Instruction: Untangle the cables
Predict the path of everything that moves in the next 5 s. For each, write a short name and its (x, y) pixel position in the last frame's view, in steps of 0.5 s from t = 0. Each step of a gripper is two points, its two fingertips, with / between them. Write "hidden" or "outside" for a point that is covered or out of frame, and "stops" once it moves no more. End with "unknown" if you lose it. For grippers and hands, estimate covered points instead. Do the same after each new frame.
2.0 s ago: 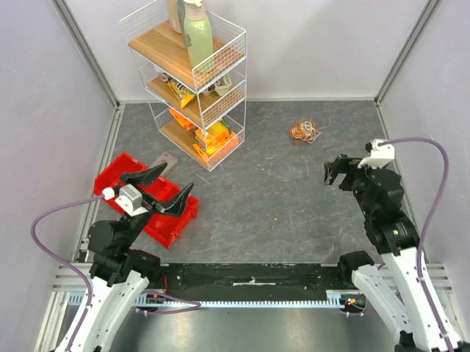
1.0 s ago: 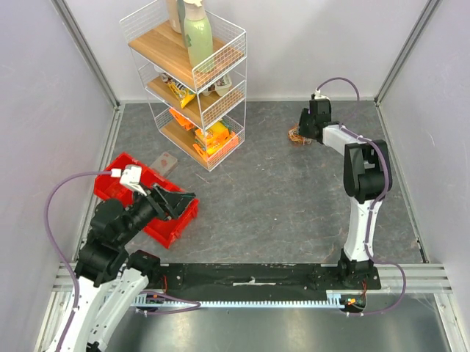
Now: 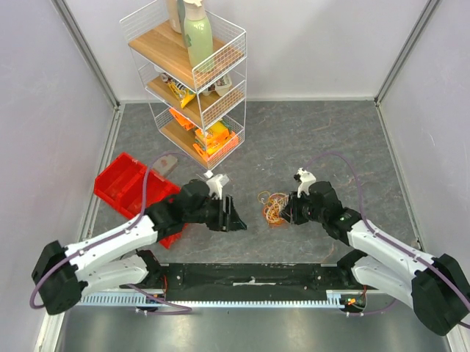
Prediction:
white cable: (275, 207) (275, 207) (275, 207) (276, 205) (269, 206) (255, 198) (240, 200) (230, 194) (226, 174) (225, 161) (204, 157)
yellow cable: (273, 206) (274, 207) (275, 208) (275, 207) (281, 215) (278, 206) (267, 208) hidden (286, 197) (308, 198) (318, 194)
yellow cable: (275, 209) (275, 209) (275, 209) (276, 209) (282, 218) (279, 210) (269, 210) hidden (288, 201) (310, 201) (321, 199)
white cable: (277, 208) (277, 208) (277, 208) (278, 207) (280, 212) (279, 207) (266, 208) hidden (287, 200) (305, 196) (315, 195)
orange cable: (276, 210) (276, 210) (276, 210) (277, 212) (283, 222) (283, 215) (275, 213) hidden (293, 210) (313, 208) (324, 205)
robot's left gripper: (236, 225)/(246, 226) (259, 200)/(271, 200) (257, 201)/(270, 201) (259, 206)/(259, 206) (227, 176)/(227, 176) (190, 171)/(190, 171) (189, 170)/(189, 170) (179, 165)/(179, 165) (139, 140)/(139, 140) (130, 122)/(130, 122) (109, 113)/(109, 113)
robot's right gripper: (279, 215)/(282, 214) (278, 216)/(282, 215) (278, 215)/(282, 213) (279, 215)/(283, 214) (301, 209)/(301, 209) (314, 193)/(315, 193) (254, 206)/(267, 196) (234, 206)/(246, 198) (289, 193)/(304, 194) (316, 194)/(336, 201) (330, 191)/(349, 201)

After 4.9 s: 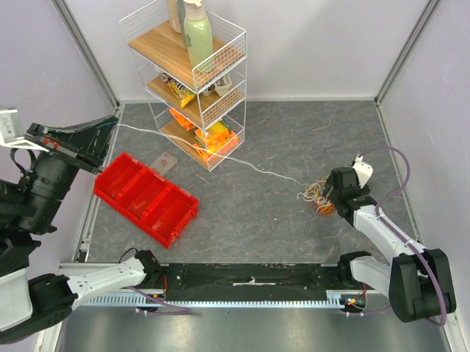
white cable: (214, 155) (116, 176) (171, 172) (195, 197) (159, 156) (155, 171) (163, 192) (167, 206) (169, 213) (170, 213) hidden
yellow cable: (318, 194) (321, 195) (317, 204) (316, 204) (316, 204) (316, 204) (316, 204) (316, 204) (316, 204) (316, 204) (307, 204)
yellow cable: (320, 199) (323, 199) (318, 205) (318, 205) (318, 205) (318, 205) (318, 205) (318, 205) (318, 205) (318, 205) (309, 205)
white cable: (314, 195) (318, 194) (312, 201) (312, 201) (312, 201) (313, 201) (313, 202) (313, 202) (313, 202) (313, 202) (305, 202)
orange cable: (324, 205) (326, 205) (322, 207) (322, 208) (322, 208) (322, 208) (322, 208) (322, 208) (322, 208) (322, 208) (313, 206)
robot's left gripper: (116, 114)/(116, 114) (135, 130)/(135, 130) (157, 105)/(157, 105) (160, 112)/(160, 112) (107, 81)/(107, 81) (109, 72)/(109, 72) (138, 122)/(138, 122) (152, 177)/(152, 177) (166, 190)/(166, 190) (177, 210)/(177, 210) (164, 203)/(182, 190)
robot's right gripper: (328, 190)/(348, 200) (330, 186)/(350, 194) (300, 185)/(322, 185) (302, 186)/(324, 186) (301, 187)/(323, 186) (301, 188)/(322, 187) (301, 190)/(322, 190) (300, 192)/(322, 191) (299, 193)/(320, 192) (298, 192)/(319, 192) (301, 191)/(323, 193)

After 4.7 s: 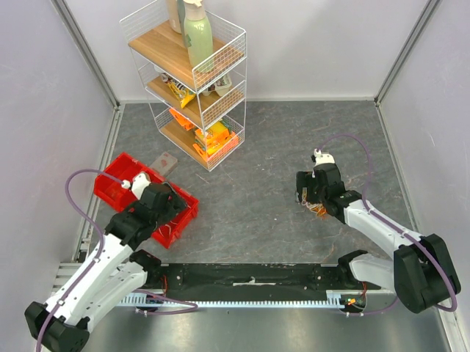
yellow cable: (316, 204) (299, 205) (281, 205) (277, 207) (276, 208) (275, 208) (275, 208) (274, 206) (262, 193) (241, 194) (227, 198)
yellow cable: (318, 205) (300, 206) (282, 206) (278, 208) (277, 208) (277, 208) (277, 208) (277, 209) (277, 199) (256, 205) (237, 217)
white cable: (313, 202) (298, 203) (282, 205) (279, 207) (279, 207) (279, 207) (278, 207) (278, 207) (281, 202) (262, 207) (244, 215)
orange cable: (322, 208) (305, 204) (288, 200) (284, 200) (285, 199) (285, 198) (286, 198) (281, 196) (274, 193) (253, 203) (236, 212)
robot's left gripper: (165, 214)/(183, 201) (189, 197)/(204, 191) (230, 221)/(242, 221) (247, 218)/(263, 218) (255, 208)/(267, 203) (252, 209)/(265, 202) (264, 200)/(265, 199) (267, 195)/(267, 195) (230, 175)/(230, 175) (219, 167)/(219, 167) (216, 166)/(216, 166)
robot's right gripper: (297, 192)/(319, 192) (313, 190)/(333, 195) (280, 211)/(280, 211) (277, 212)/(277, 212) (280, 216)/(280, 216) (282, 218)/(283, 217) (283, 218)/(284, 217) (279, 215)/(289, 216) (312, 201)/(314, 202) (271, 197)/(288, 189) (223, 195)/(234, 186)

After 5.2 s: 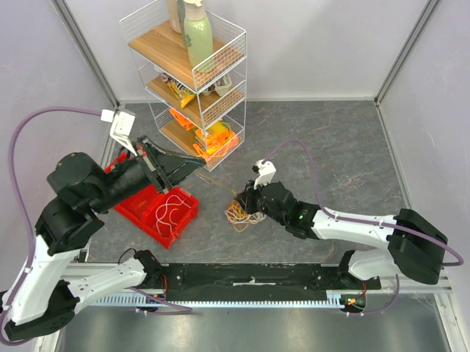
yellow cable: (222, 193) (229, 158) (210, 163) (184, 173) (116, 177) (138, 159) (140, 187) (144, 196) stops
yellow cable: (238, 215) (295, 176) (301, 182) (318, 189) (326, 190) (324, 190) (322, 191) stops
white cable: (248, 215) (281, 184) (293, 183) (302, 187) (308, 189) stops
orange cable: (237, 211) (298, 180) (310, 190) (324, 184) (332, 183) (332, 182) stops
robot's left gripper: (205, 159)/(205, 159) (195, 160)/(195, 160) (159, 150)/(159, 150) (108, 145)/(108, 145) (96, 146)/(96, 146) (146, 142)/(146, 142) (149, 148)/(149, 148) (141, 171)/(141, 171) (156, 187)/(156, 187) (166, 183)/(166, 183) (160, 178)/(160, 178)
robot's right gripper: (237, 195)/(237, 194) (301, 165)/(303, 165) (316, 185)/(335, 191) (337, 189)/(337, 189) (350, 193)/(350, 193) (332, 193)/(332, 193) (329, 193)/(329, 193) (328, 193)/(328, 193) stops

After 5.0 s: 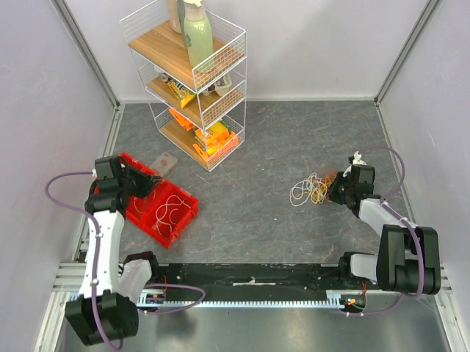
yellow cable: (319, 191) (319, 191) (305, 193) (298, 194) (296, 194) (295, 194) (284, 200) (269, 210) (269, 210) (249, 196) (212, 185)
white cable: (306, 190) (306, 190) (298, 192) (293, 192) (291, 191) (291, 190) (284, 194) (271, 201) (271, 202) (280, 200) (289, 200)
orange cable: (329, 180) (329, 180) (316, 195) (311, 199) (310, 199) (310, 199) (301, 205) (283, 215) (283, 215) (295, 207) (310, 196)
robot's left gripper: (160, 179)/(160, 179) (152, 197)/(156, 185) (152, 193)/(162, 174) (159, 183)/(159, 183) (154, 197)/(154, 197) (146, 196)/(156, 176) (220, 198)/(232, 196) (250, 212)/(263, 216) (260, 208)/(261, 209) (234, 187)/(234, 187) (198, 173)/(198, 173)
robot's right gripper: (324, 192)/(325, 192) (324, 193)/(324, 193) (309, 196)/(309, 196) (299, 197)/(299, 197) (298, 196)/(298, 196) (297, 196)/(298, 196) (278, 207)/(279, 207) (273, 219)/(273, 219) (273, 219)/(274, 218) (292, 207)/(299, 208) (309, 196)/(322, 199)

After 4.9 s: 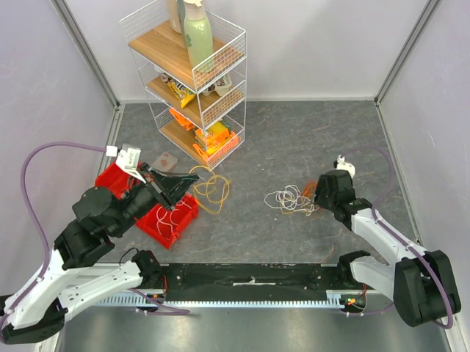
yellow cable: (211, 189) (182, 185) (144, 188) (146, 193) (146, 197) (146, 197) (149, 197) (150, 197) (151, 197) (151, 197) hidden
white cable: (289, 200) (287, 200) (285, 199) (285, 199) (285, 199) (284, 199) (264, 204) (266, 209) (266, 209) (264, 210) (260, 210)
orange cable: (311, 195) (306, 195) (303, 193) (303, 193) (302, 193) (300, 192) (274, 208) (272, 213) (272, 212) (271, 208) (268, 200)
robot's left gripper: (199, 174)/(199, 174) (162, 151)/(162, 151) (128, 163)/(128, 163) (139, 190)/(139, 190) (148, 205)/(148, 203) (144, 187)/(157, 170) (224, 219)/(237, 219) (254, 212)/(264, 213) (259, 206)/(270, 207) (263, 206)/(263, 206) (262, 180)/(262, 180)
robot's right gripper: (314, 196)/(326, 200) (297, 201)/(310, 202) (295, 199)/(308, 200) (295, 199)/(307, 199) (295, 199)/(307, 199) (294, 199)/(305, 199) (269, 219)/(269, 219) (264, 225)/(264, 225) (267, 227)/(267, 227) (273, 222)/(279, 221) (273, 213)/(289, 211)

